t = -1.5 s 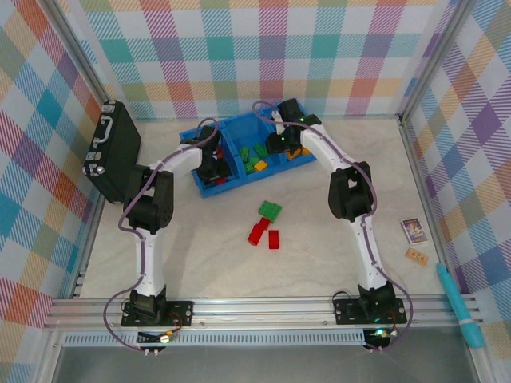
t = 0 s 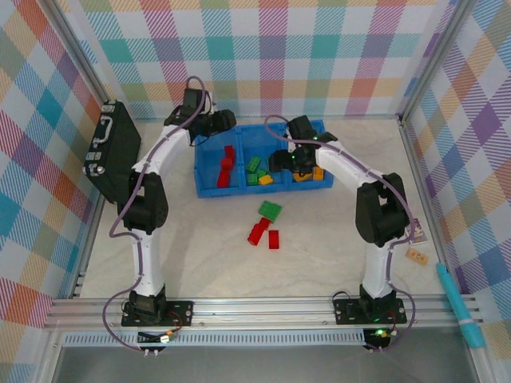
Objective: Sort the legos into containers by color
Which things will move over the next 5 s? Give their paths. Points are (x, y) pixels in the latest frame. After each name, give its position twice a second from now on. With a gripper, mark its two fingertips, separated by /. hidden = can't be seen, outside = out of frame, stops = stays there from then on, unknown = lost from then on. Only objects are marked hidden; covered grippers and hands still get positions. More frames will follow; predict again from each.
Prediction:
robot's left gripper: (219, 125)/(232, 120) (207, 86)/(225, 87) (198, 118)/(217, 119) (190, 105)/(210, 109) (189, 106)/(210, 110) (189, 104)/(210, 108) (188, 99)/(209, 103) stops
robot's right gripper: (275, 168)/(295, 168) (273, 133)/(292, 132) (245, 156)/(258, 150) (254, 177)/(267, 172) (255, 180)/(270, 173) (259, 179)/(271, 173) (261, 176)/(272, 171) (263, 179)/(275, 174) (262, 179)/(274, 174) (263, 180)/(275, 176) (265, 182)/(277, 177)

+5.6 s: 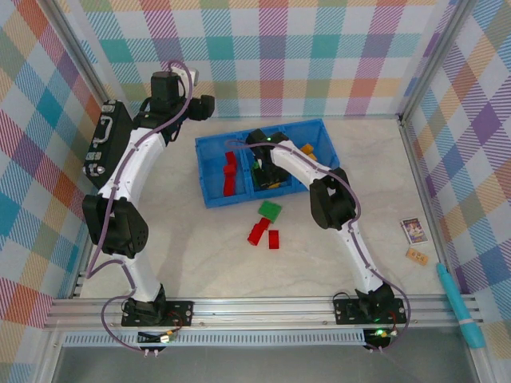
yellow lego brick: (273, 184) (268, 170) hidden hidden (316, 154) stops
red lego brick: (274, 239) (274, 239) (274, 239) (274, 239) (274, 239) (274, 239) (274, 239) (280, 244) (285, 251) (258, 192) (231, 168)
robot's left gripper: (185, 96)/(208, 100) (181, 91)/(204, 95) (175, 91)/(200, 95) (170, 100)/(195, 103) (150, 116)/(178, 118) (154, 133)/(179, 130) (171, 135)/(195, 131) (172, 132)/(196, 129) (172, 131)/(196, 129) (165, 132)/(191, 131) (177, 175)/(201, 178)
robot's right gripper: (267, 187)/(276, 183) (263, 173)/(274, 170) (273, 142)/(284, 138) (309, 135)/(321, 134) (306, 145)/(322, 144) (282, 210)/(301, 208) (263, 240)/(283, 236) (269, 240)/(283, 237) (277, 243)/(285, 241) (250, 183)/(258, 180) (218, 157)/(225, 154)

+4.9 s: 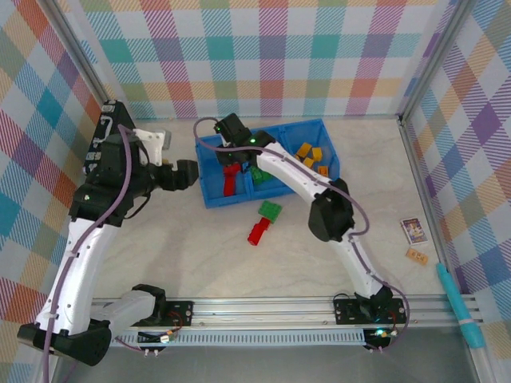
red lego brick: (232, 167) (224, 175) (220, 179) stops
red lego brick: (255, 235) (255, 235) (255, 235) hidden hidden hidden hidden (220, 166) (218, 171) stops
red lego brick: (264, 223) (264, 223) (264, 223) (264, 223) hidden hidden hidden (264, 223) (266, 224) (268, 222) (252, 211)
robot's left gripper: (169, 163)/(196, 166) (204, 211)/(225, 217) (233, 220)/(252, 230) (248, 232)/(263, 241) (253, 242)/(260, 247) (241, 192)/(247, 195) (199, 161)/(207, 162) (211, 164)/(220, 166) (210, 160)/(226, 163) (192, 145)/(213, 150) (172, 152)/(195, 156)
robot's right gripper: (222, 156)/(229, 153) (212, 159)/(224, 153) (223, 139)/(238, 130) (274, 176)/(292, 168) (291, 193)/(310, 187) (285, 219)/(304, 220) (257, 219)/(278, 223) (258, 224)/(277, 228) (258, 224)/(271, 226) (261, 225)/(270, 225) (224, 169)/(233, 167)

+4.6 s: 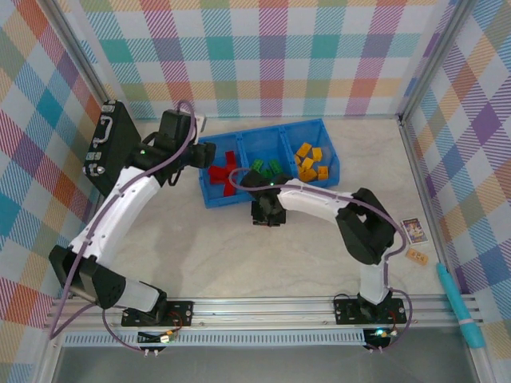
red lego brick: (268, 221) (248, 208) (227, 196) (215, 188) stops
green lego brick: hidden hidden hidden (274, 213) (274, 213) (274, 213) hidden hidden hidden (263, 171) (266, 169)
robot's left gripper: (185, 144)/(207, 149) (171, 154)/(194, 158) (161, 158)/(186, 163) (156, 158)/(182, 162) (157, 158)/(184, 163) (157, 158)/(184, 163) (157, 158)/(185, 163) (160, 158)/(187, 163) (176, 168)/(200, 173) (211, 209)/(231, 218) (240, 221)/(260, 230)
robot's right gripper: (260, 222)/(269, 222) (214, 162)/(223, 160) (212, 178)/(225, 172) (240, 180)/(256, 176) (266, 212)/(289, 219) (262, 218)/(286, 223) (271, 216)/(286, 219) (277, 218)/(284, 218) (275, 193)/(283, 193) (252, 167)/(260, 166) (259, 169)/(271, 167)

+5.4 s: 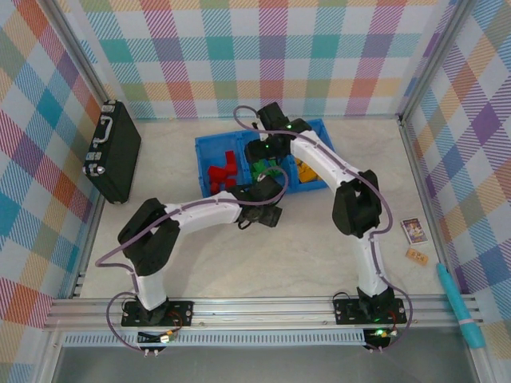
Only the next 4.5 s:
robot's left gripper: (253, 206)/(273, 215) (261, 205)/(279, 211) (267, 207)/(274, 209) (254, 215)/(262, 217) (261, 160)/(270, 163) (258, 159)/(266, 162) (241, 150)/(262, 154) (125, 178)/(160, 172) (158, 198)/(186, 196) (157, 189)/(184, 185)
robot's right gripper: (251, 157)/(269, 153) (269, 126)/(290, 121) (282, 152)/(303, 148) (295, 163)/(318, 159) (308, 174)/(333, 170) (317, 195)/(348, 194) (328, 196)/(359, 191) (330, 195)/(359, 191) (323, 195)/(350, 190) (340, 185)/(366, 185)

